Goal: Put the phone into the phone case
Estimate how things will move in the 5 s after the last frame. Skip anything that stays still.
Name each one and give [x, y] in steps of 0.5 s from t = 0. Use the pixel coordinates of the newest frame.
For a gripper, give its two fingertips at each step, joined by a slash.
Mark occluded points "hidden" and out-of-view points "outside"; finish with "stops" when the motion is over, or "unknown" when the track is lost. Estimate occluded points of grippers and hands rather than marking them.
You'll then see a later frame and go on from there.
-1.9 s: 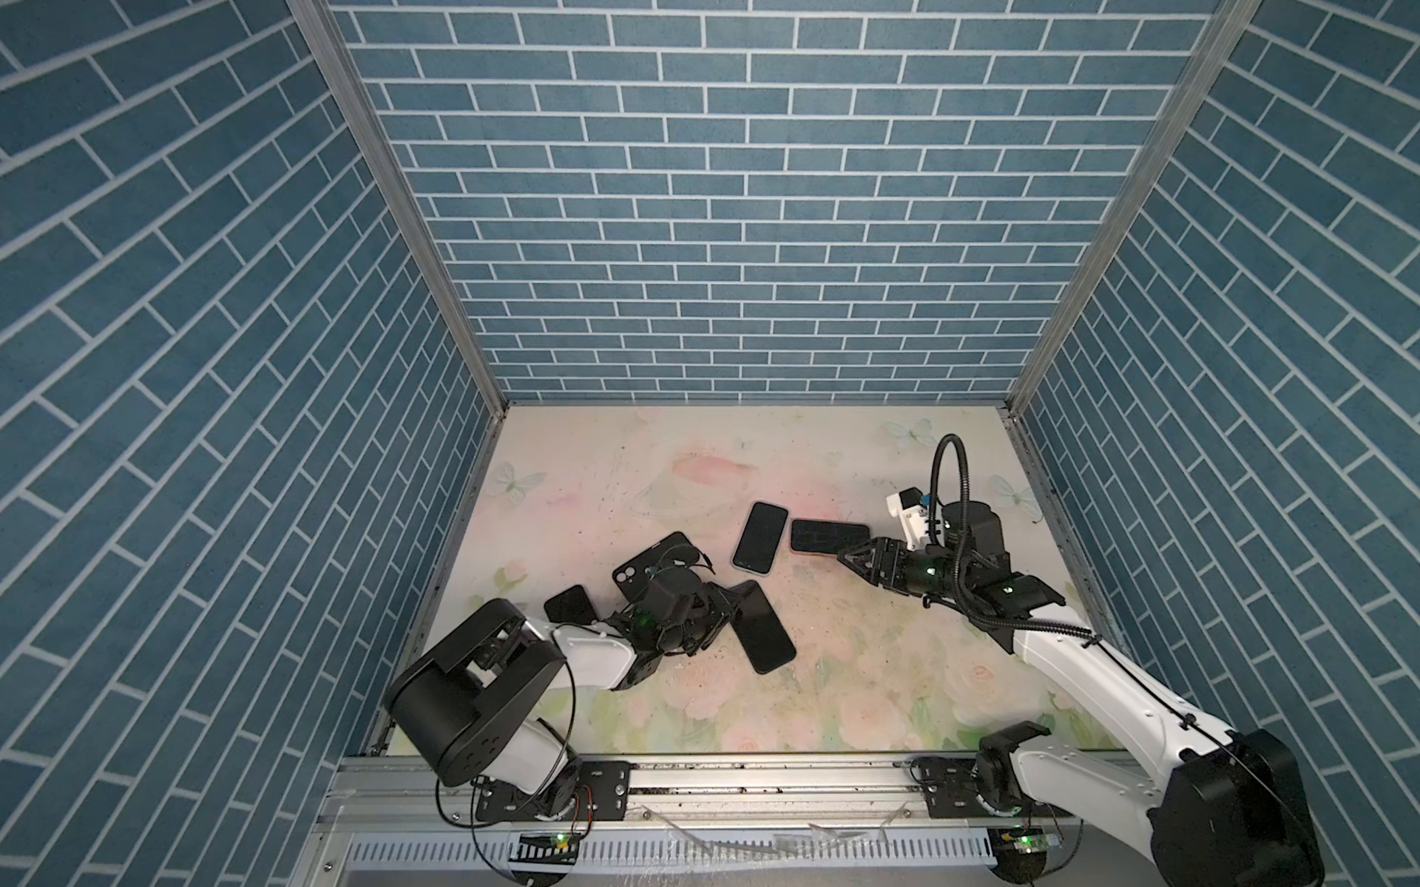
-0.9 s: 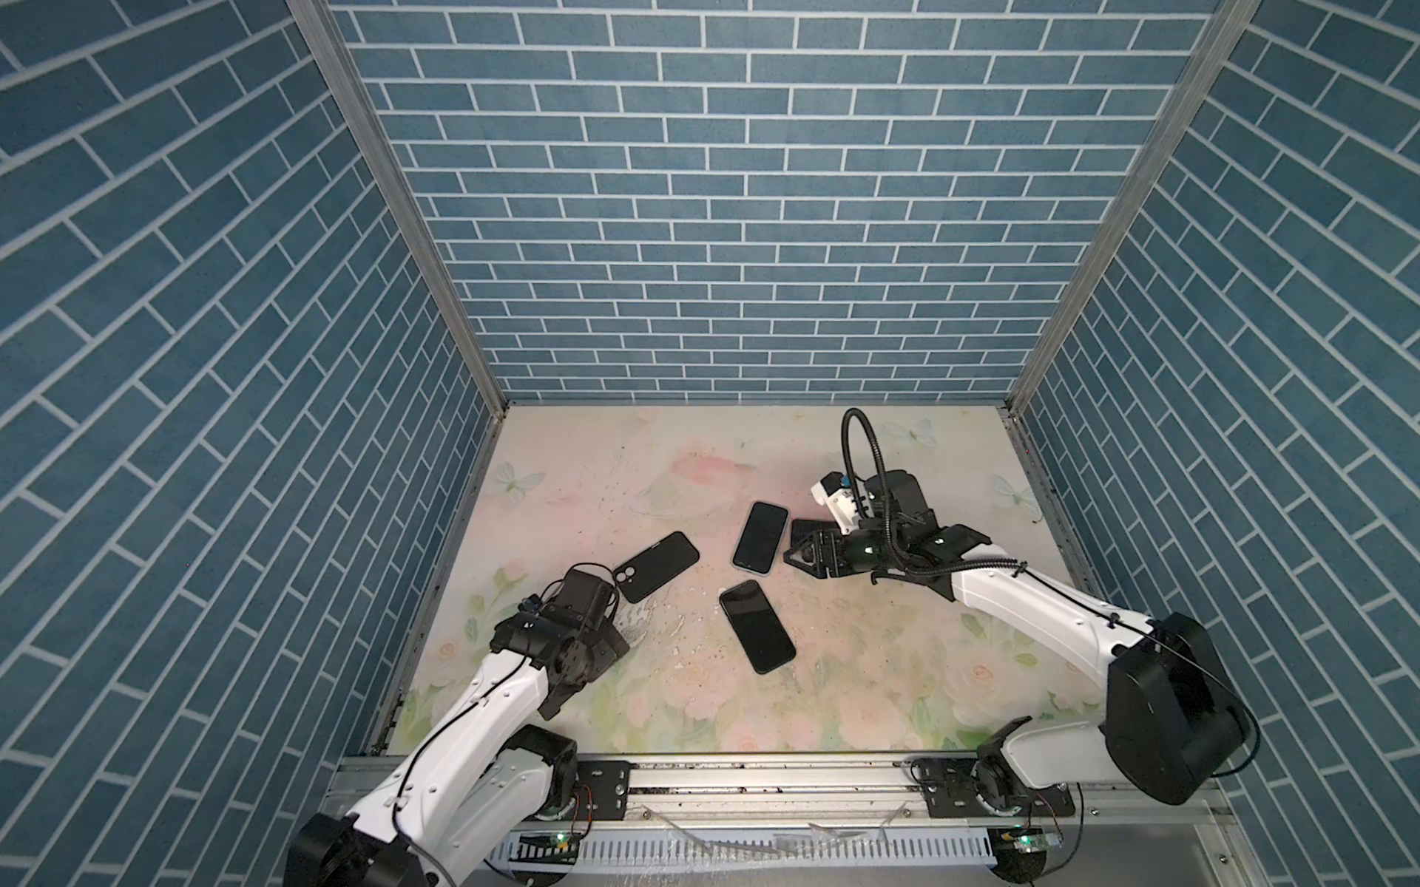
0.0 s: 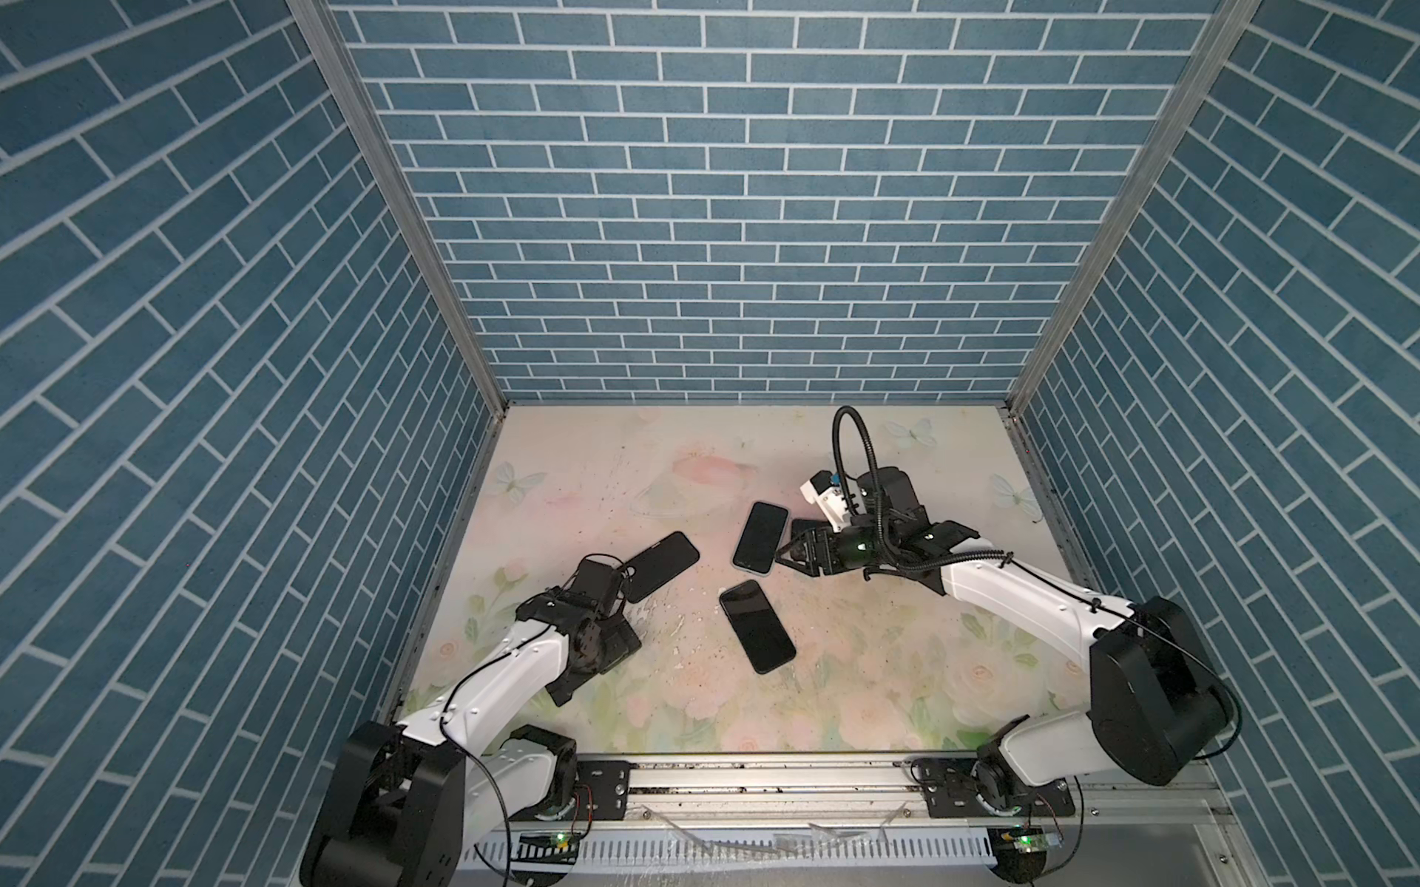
black smartphone: hidden hidden [599, 592] [608, 585] [608, 585] [609, 586] [623, 587] [640, 593] [649, 598] stops
black phone case: [657, 565] [657, 565] [673, 538] stops
robot's left gripper: [574, 685]/[625, 648] [577, 663]/[627, 629] [633, 618]/[675, 586] [616, 565]/[665, 537] [546, 606]/[592, 569] [558, 600]/[600, 564] [578, 588]/[612, 554] [600, 606]/[635, 574] [609, 612]/[642, 580] stops
robot's right gripper: [776, 557]/[792, 555] [776, 558]/[792, 555] [776, 557]/[793, 554] [777, 546]/[795, 547] [696, 547]/[721, 552] [654, 560]/[680, 566] [643, 558]/[669, 564] [654, 566]/[680, 572] [660, 577]/[684, 579] [673, 596]/[689, 599] [673, 587]/[678, 589]

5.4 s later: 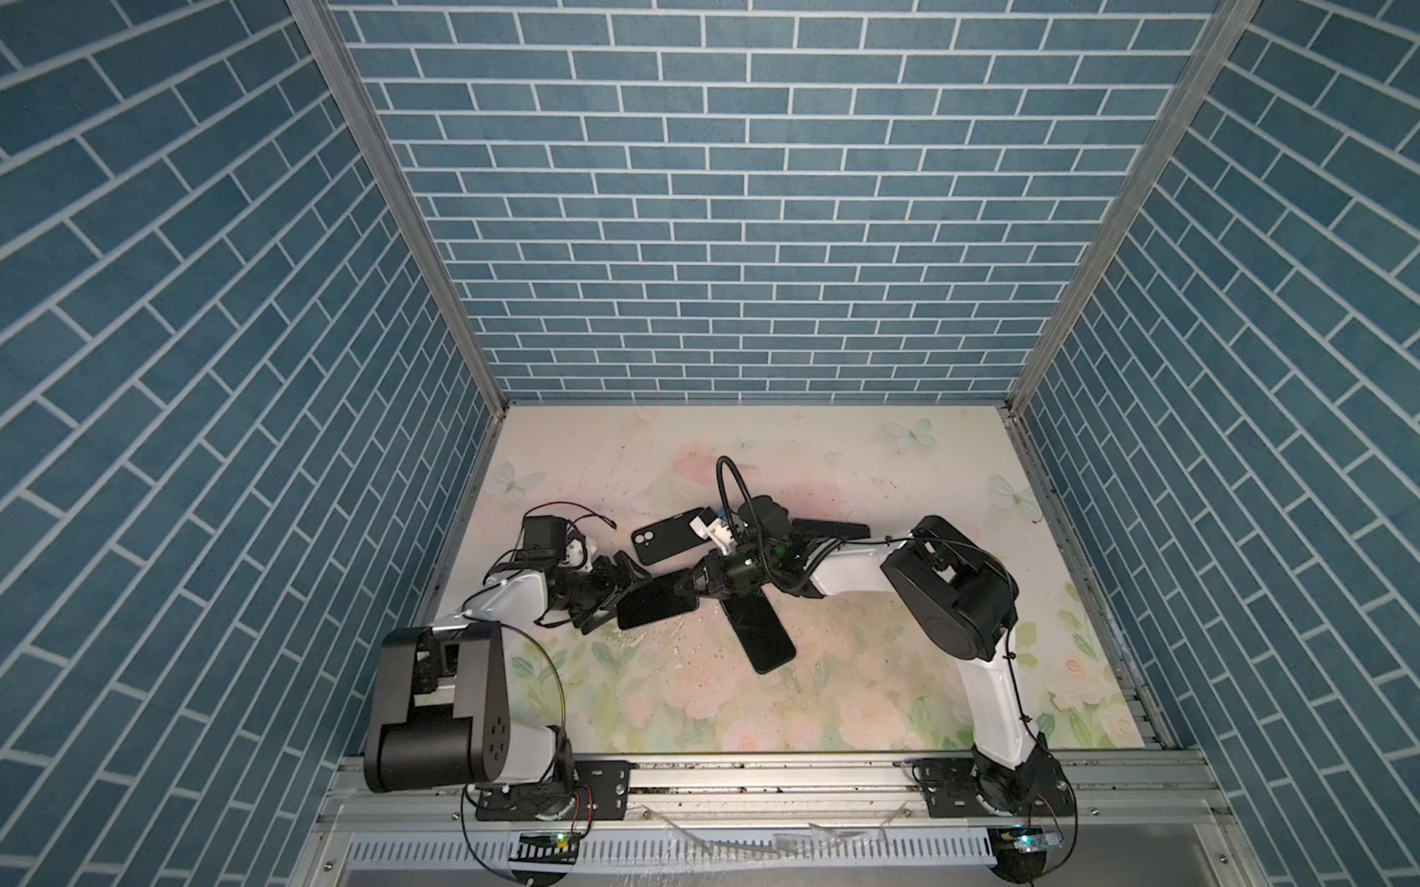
black smartphone: [659, 599] [716, 549] [764, 532] [777, 530] [777, 526] [762, 531] [709, 550] [670, 567] stops
black phone case: [674, 534] [674, 534] [674, 534] [673, 537] [668, 552] [661, 575] stops
robot's left gripper: [620, 609]/[651, 577] [598, 568]/[628, 537] [611, 565]/[640, 544] [625, 564]/[642, 556] [629, 566]/[632, 565] [615, 602]/[629, 597] [577, 568]/[621, 538] [603, 601]/[636, 561] [610, 602]/[638, 560] stops
robot's right gripper: [674, 591]/[675, 592] [721, 541]/[723, 541] [778, 528]/[780, 529] [784, 525]/[786, 525] [786, 521]/[788, 521] [776, 522]/[777, 522] [722, 545]/[723, 545] [683, 555]/[685, 556] stops

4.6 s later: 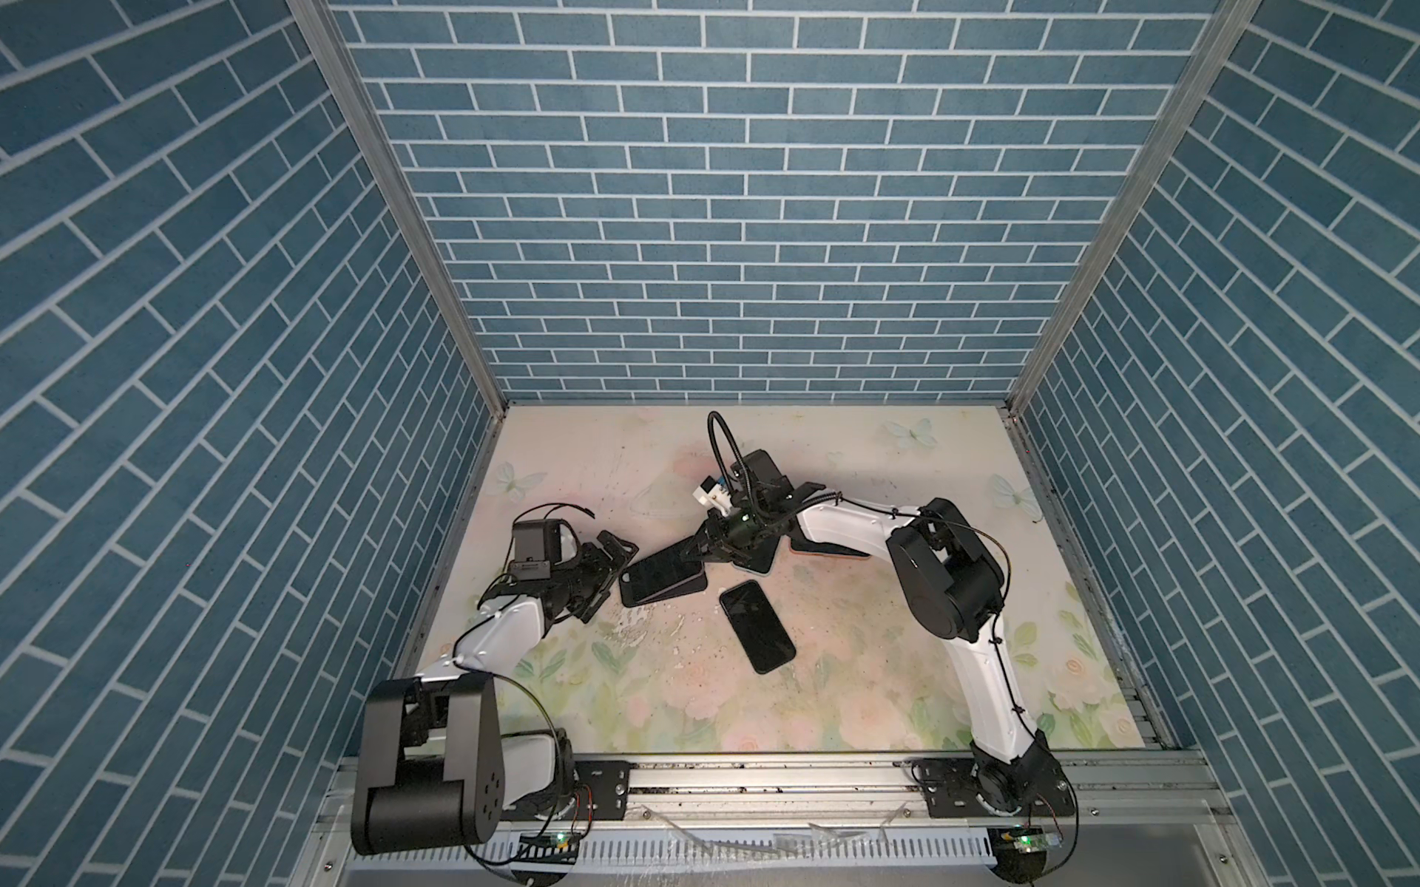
black smartphone: [663, 568] [663, 568] [663, 568] [661, 572] [661, 577] [661, 579] [678, 576] [687, 575] [692, 576] [682, 583] [677, 583]
black phone case: [663, 581] [663, 581] [663, 581] [663, 581] [661, 581] [661, 581] [678, 579] [687, 577] [692, 578] [682, 584] [677, 585]
robot's right gripper: [682, 557]/[683, 557] [683, 559]/[685, 560] [684, 562]/[685, 563] [679, 566]/[680, 567] [680, 573]/[686, 575] [676, 571]/[693, 572] [692, 566]/[716, 563] [703, 571]/[731, 563] [703, 577]/[734, 567] [682, 584]/[718, 574] [694, 577]/[730, 564]

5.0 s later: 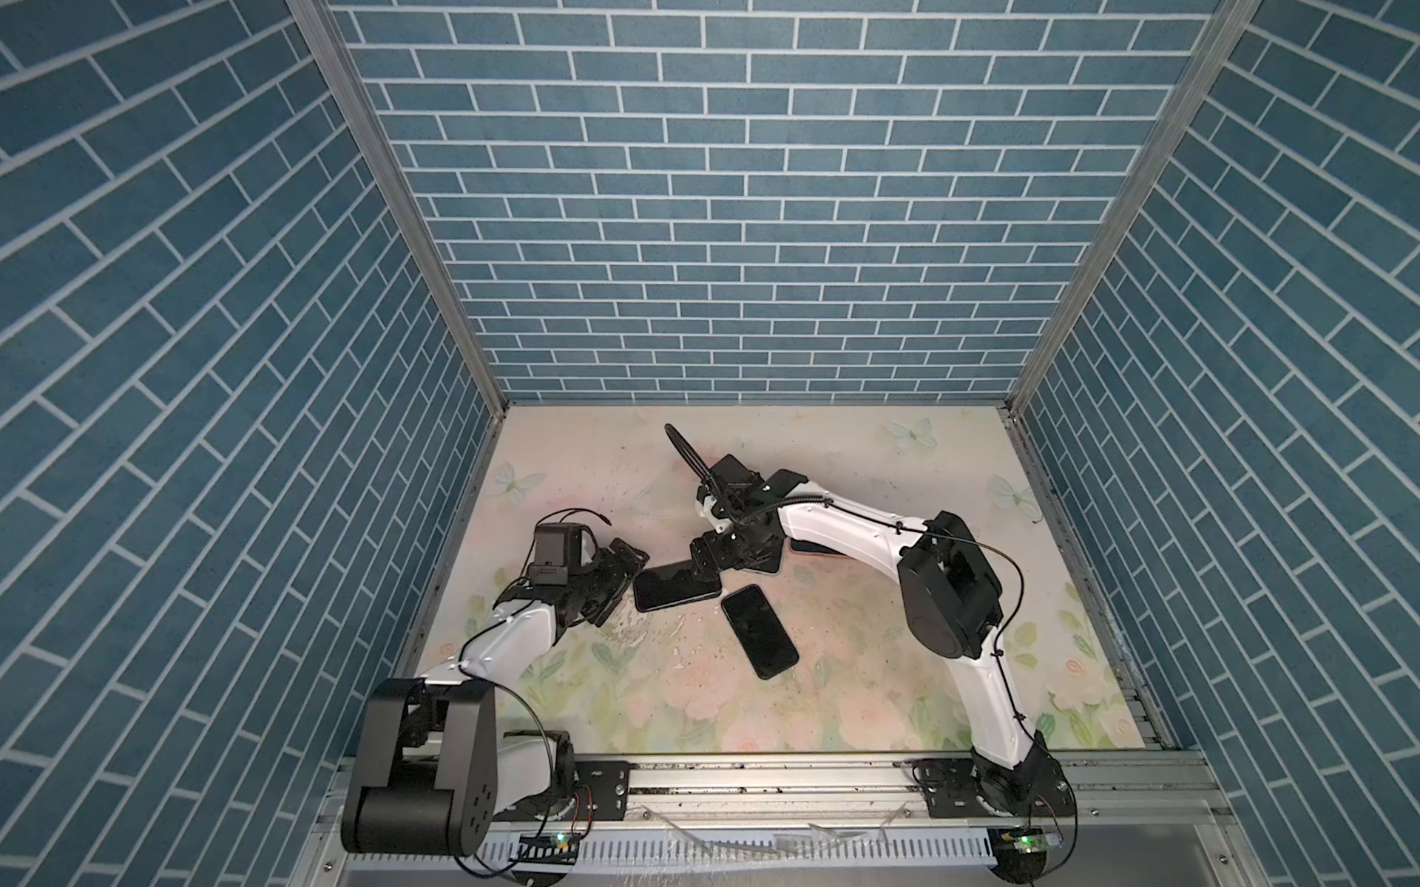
robot's right gripper: [694, 577]/[730, 564] [698, 579]/[716, 573] [695, 578]/[715, 572] [702, 571]/[723, 565] [703, 582]/[719, 577] [709, 580]/[717, 578] [706, 581]/[717, 578] [703, 568]/[728, 562] [692, 574]/[714, 572] [698, 565]/[711, 570] [696, 539]/[704, 544]

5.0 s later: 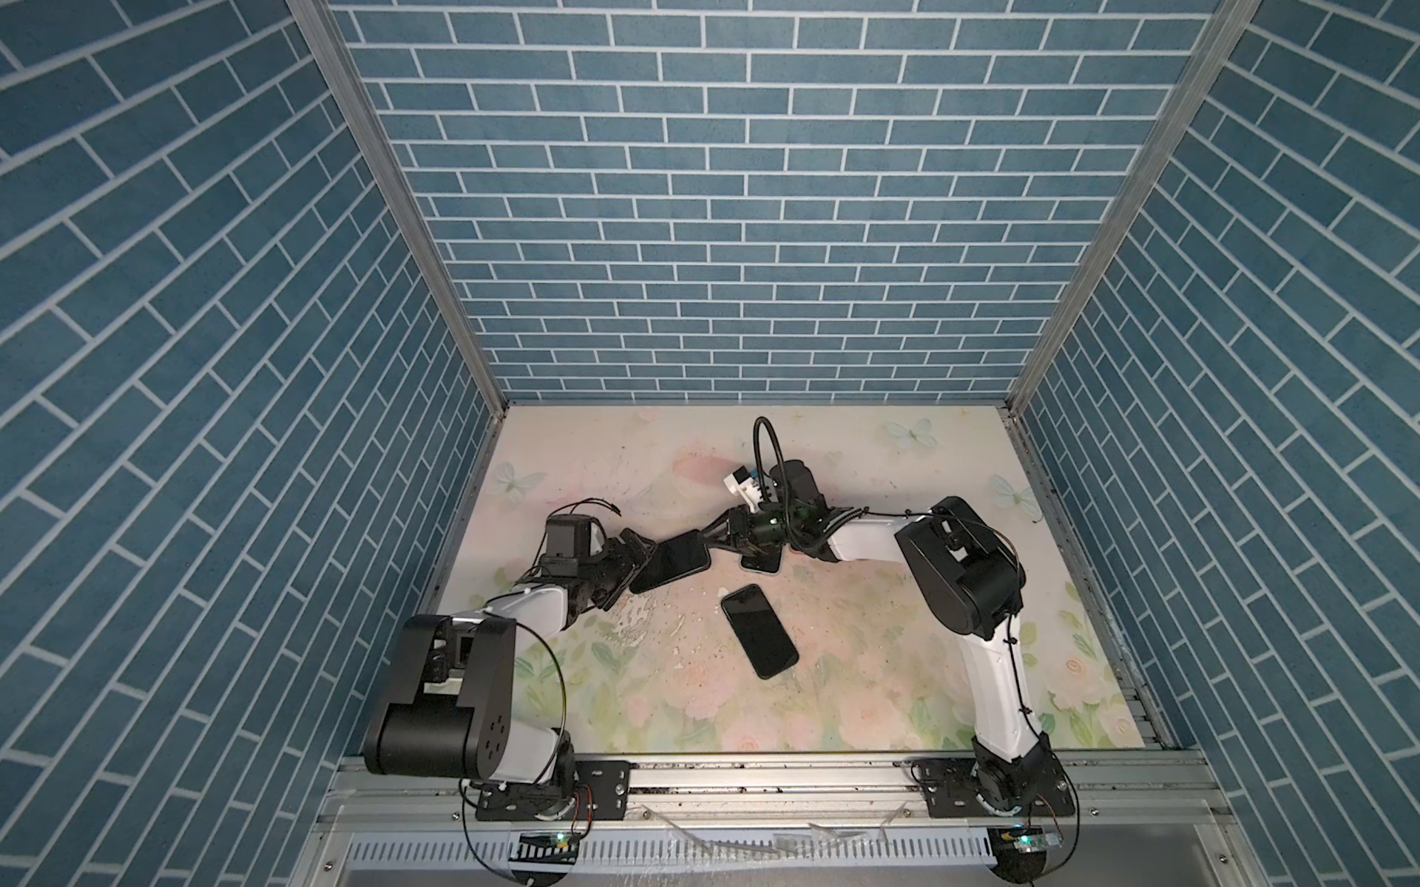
black smartphone: [668, 561] [663, 557] [674, 568] [680, 576] [681, 574] [681, 570] [681, 568] [681, 565] [704, 538] [758, 483] [786, 480]
black phone case: [668, 563] [663, 559] [674, 570] [680, 577] [681, 574] [681, 570] [681, 569] [681, 565] [704, 539] [758, 483] [786, 480]
robot's left gripper: [631, 580]/[657, 547] [633, 581]/[659, 548] [633, 581]/[659, 548] [639, 590]/[663, 560] [640, 579]/[662, 553] [651, 574]/[668, 554] [659, 577]/[668, 566] [666, 565]/[669, 561] [672, 528]/[676, 524] [741, 478]/[742, 476] [761, 469]/[762, 467]
robot's right gripper: [696, 539]/[704, 544] [693, 530]/[697, 532] [708, 554]/[713, 557] [710, 563]/[719, 567] [710, 564]/[719, 567] [709, 563]/[718, 566] [709, 563]/[718, 566] [709, 558]/[722, 562] [783, 464]/[798, 472] [826, 474]/[830, 481] [830, 461]/[827, 465]

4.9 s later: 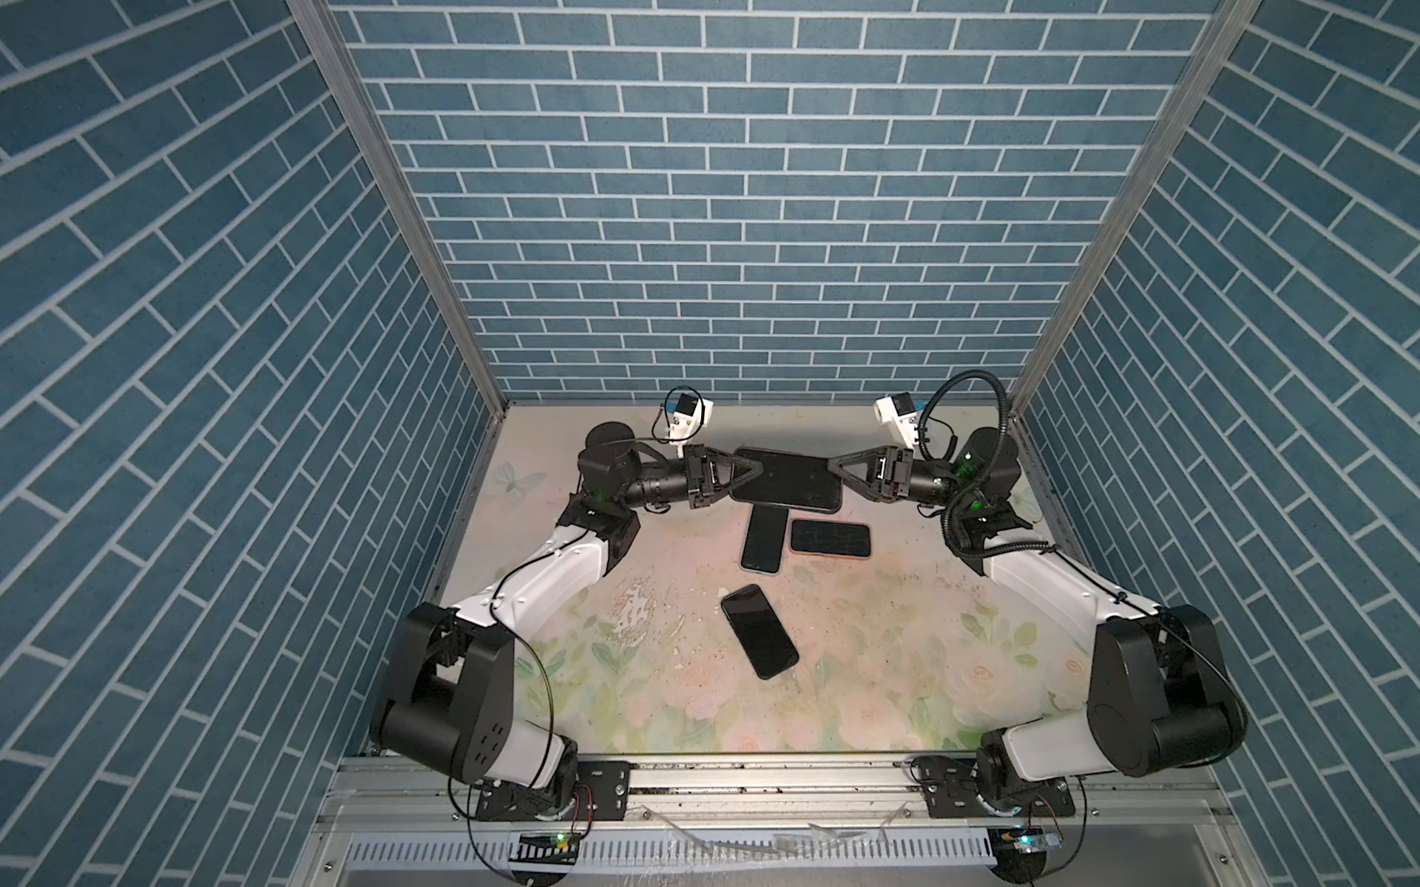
black smartphone: [785, 479] [790, 483] [790, 476] [788, 471] [788, 472] [791, 474] [795, 476] [796, 482] [804, 507] [816, 543] [829, 584]
black phone case: [785, 479] [790, 483] [790, 476] [788, 471] [788, 472] [791, 474] [795, 476] [796, 482] [804, 507] [816, 543] [829, 584]
robot's left gripper: [760, 469]/[761, 467] [763, 474]/[764, 471] [764, 467]/[765, 465] [763, 463]/[764, 460] [762, 466]/[763, 463] [767, 470]/[769, 468] [770, 472]/[771, 469] [773, 475]/[774, 473] [766, 486]/[775, 475] [700, 492]/[734, 486] [696, 503]/[732, 496]
robot's right gripper: [830, 462]/[827, 467] [827, 466]/[827, 468] [823, 482]/[825, 486] [821, 485]/[822, 487] [822, 486]/[825, 493] [821, 459]/[823, 466] [823, 450]/[823, 451] [823, 471]/[825, 475] [828, 486]/[828, 487] [849, 560]/[851, 562] [849, 577]/[855, 580]

